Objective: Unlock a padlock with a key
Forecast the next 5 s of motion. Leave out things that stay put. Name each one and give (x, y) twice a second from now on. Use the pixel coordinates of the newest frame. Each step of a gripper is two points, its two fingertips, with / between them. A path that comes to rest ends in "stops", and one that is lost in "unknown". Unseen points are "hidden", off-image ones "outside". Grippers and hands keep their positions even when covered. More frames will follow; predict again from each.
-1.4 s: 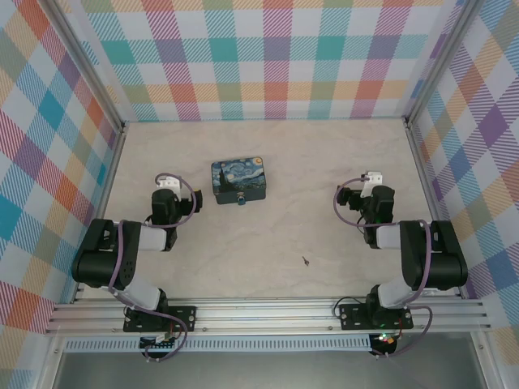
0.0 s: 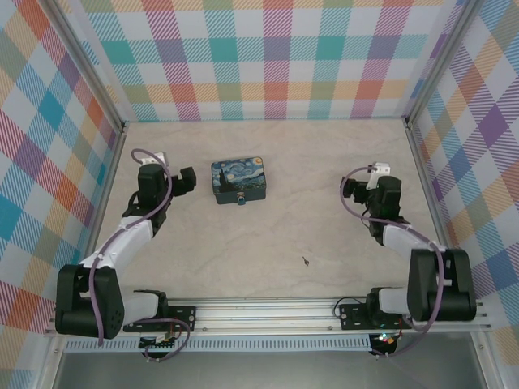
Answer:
small metal key: (306, 261) hidden hidden hidden hidden hidden hidden hidden hidden (258, 203) (258, 204)
robot's left gripper: (157, 175)/(185, 169) (198, 188)/(224, 182) (221, 205)/(244, 198) (223, 204)/(245, 196) (222, 203)/(244, 196) (220, 203)/(243, 196) (229, 203)/(247, 192) (250, 203)/(253, 183) (257, 204)/(254, 184) (257, 202)/(254, 187) (257, 203)/(253, 189)
robot's right gripper: (350, 177)/(378, 179) (318, 200)/(343, 201) (306, 251)/(323, 250) (305, 261)/(315, 259) (308, 260)/(312, 260) (307, 258)/(307, 258) (295, 231)/(296, 231) (284, 203)/(285, 203) (265, 186)/(265, 186) (256, 189)/(257, 189) (260, 194)/(261, 194)

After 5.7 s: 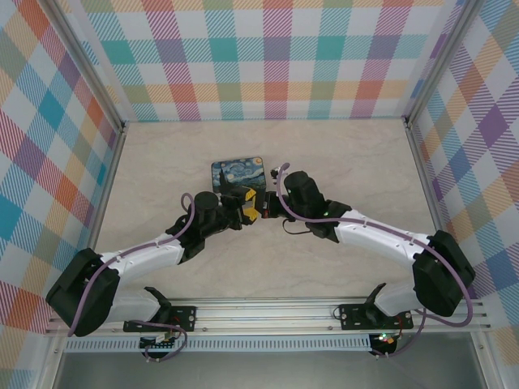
small metal key: (262, 206) (257, 203) (258, 203) (255, 197) (257, 189) (259, 184) (259, 183) (258, 182) (263, 185) (284, 200) (300, 211)
robot's left gripper: (257, 203)/(254, 190) (256, 200)/(255, 193) (255, 196)/(255, 196) (251, 187)/(251, 187) (254, 172)/(254, 172) (257, 166)/(257, 166) (256, 164)/(256, 164) (256, 164)/(256, 164) (249, 167)/(255, 167) (225, 168)/(253, 165) (249, 172)/(276, 175)
robot's right gripper: (254, 198)/(255, 198) (257, 194)/(258, 194) (258, 196)/(259, 196) (274, 197)/(282, 197) (272, 191)/(278, 185) (260, 186)/(264, 181) (259, 180)/(260, 179) (258, 178)/(259, 178) (261, 182)/(261, 182) (289, 204)/(289, 204) (305, 215)/(305, 215)

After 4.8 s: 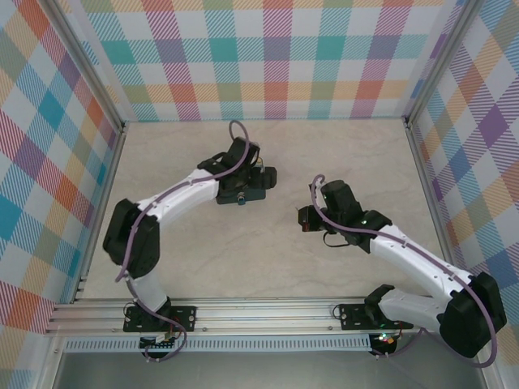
Starry Night tin box: (238, 180) (238, 180) (248, 183) (268, 194) stops
small metal key: (297, 209) (305, 214) (311, 220) (319, 217) hidden hidden hidden hidden hidden hidden hidden
small blue padlock: (241, 200) (241, 200) (250, 203) hidden (253, 211) hidden hidden hidden hidden hidden hidden
robot's left gripper: (242, 172)/(270, 175) (253, 177)/(279, 180) (264, 181)/(290, 186) (270, 198)/(296, 205) (260, 191)/(287, 196) (255, 213)/(280, 216) (269, 216)/(293, 217) (271, 210)/(294, 211) (236, 204)/(259, 205) (241, 197)/(262, 204) (246, 202)/(266, 209)
robot's right gripper: (300, 213)/(301, 212) (308, 219)/(309, 219) (315, 224)/(315, 224) (323, 223)/(323, 223) (318, 222)/(318, 222) (317, 222)/(318, 222) (318, 221)/(318, 221) (314, 216)/(314, 216) (289, 202)/(289, 202) (281, 199)/(281, 199) (279, 197)/(280, 197)

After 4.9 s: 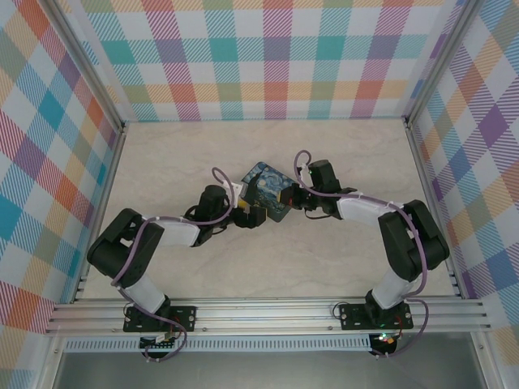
robot's left gripper: (245, 200)/(265, 207) (249, 203)/(268, 210) (255, 203)/(270, 209) (259, 205)/(270, 208) (259, 204)/(267, 206) (261, 203)/(267, 204) (262, 202)/(267, 202) (263, 202)/(268, 202) (270, 208)/(274, 207) (274, 210)/(277, 208) (274, 210)/(277, 208)
robot's right gripper: (279, 196)/(280, 196) (279, 196)/(280, 197) (279, 196)/(280, 197) (280, 196)/(280, 196) (280, 196)/(280, 196) (280, 196)/(280, 196) (280, 196)/(280, 196) (286, 200)/(286, 200) (295, 230)/(296, 230) (289, 227)/(290, 227) (286, 222)/(286, 222)

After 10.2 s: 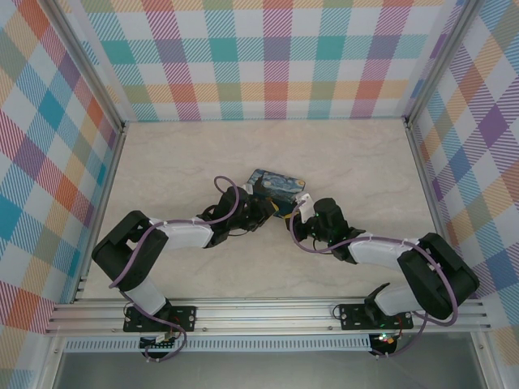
small metal key: (281, 216) (281, 215) (280, 214) (278, 211) (277, 209) (277, 208) (275, 207) stops
robot's right gripper: (287, 216)/(287, 215) (286, 214)/(287, 214) (285, 214)/(285, 214) (282, 211)/(282, 211) (282, 208)/(282, 208) (279, 208)/(280, 208) (278, 206)/(279, 206) (277, 207)/(277, 207) stops

